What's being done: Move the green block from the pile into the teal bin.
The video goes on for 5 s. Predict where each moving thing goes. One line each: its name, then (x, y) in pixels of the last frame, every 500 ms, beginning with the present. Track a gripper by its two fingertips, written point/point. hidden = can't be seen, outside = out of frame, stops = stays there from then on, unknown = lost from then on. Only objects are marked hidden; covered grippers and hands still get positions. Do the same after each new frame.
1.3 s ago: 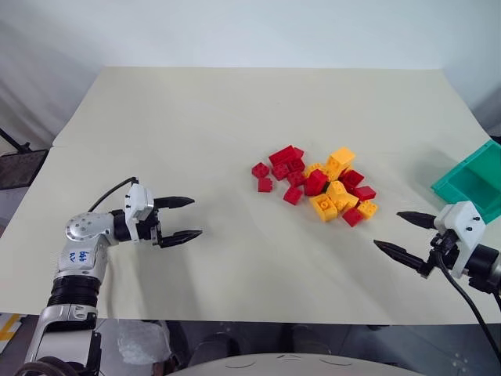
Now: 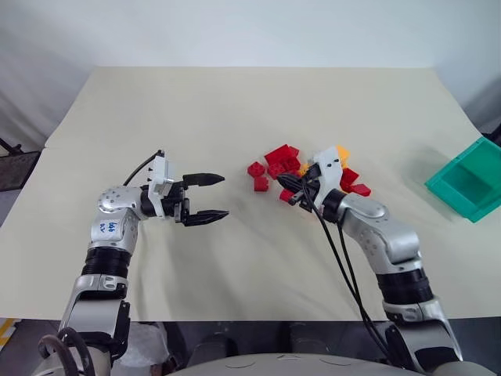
green block: hidden (342, 175) (347, 174) (350, 174) (349, 173) (345, 173) (341, 171) (345, 166) (407, 165) (475, 163) (480, 178)
small yellow block: (338, 156) (343, 152) (348, 152) (351, 153) (350, 152) (346, 151) (340, 150) (339, 149) (346, 150) (350, 151) (350, 151)
square yellow block: hidden hidden (385, 171) (385, 171) (384, 170) (379, 169) hidden (373, 168) (379, 169) (384, 169) (384, 169)
red and yellow block: (346, 175) hidden (398, 153) (398, 153) (396, 152) hidden hidden hidden (397, 151) stops
left gripper: (225, 179)/(229, 212) (228, 181)/(233, 214) (230, 183)/(234, 217) (230, 184)/(235, 217) (232, 181)/(237, 214) (233, 180)/(239, 214) (234, 182)/(241, 215) (234, 182)/(241, 216) (258, 175)/(266, 211) (302, 162)/(312, 198) (310, 157)/(321, 191)
right gripper: (279, 175)/(276, 178) (331, 153)/(329, 157) (374, 165)/(367, 171) (424, 181)/(400, 196) (426, 161)/(393, 184) (382, 142)/(353, 163) (354, 149)/(334, 169) (353, 155)/(339, 169) (415, 157)/(399, 168) (482, 155)/(466, 167) (480, 140)/(452, 154)

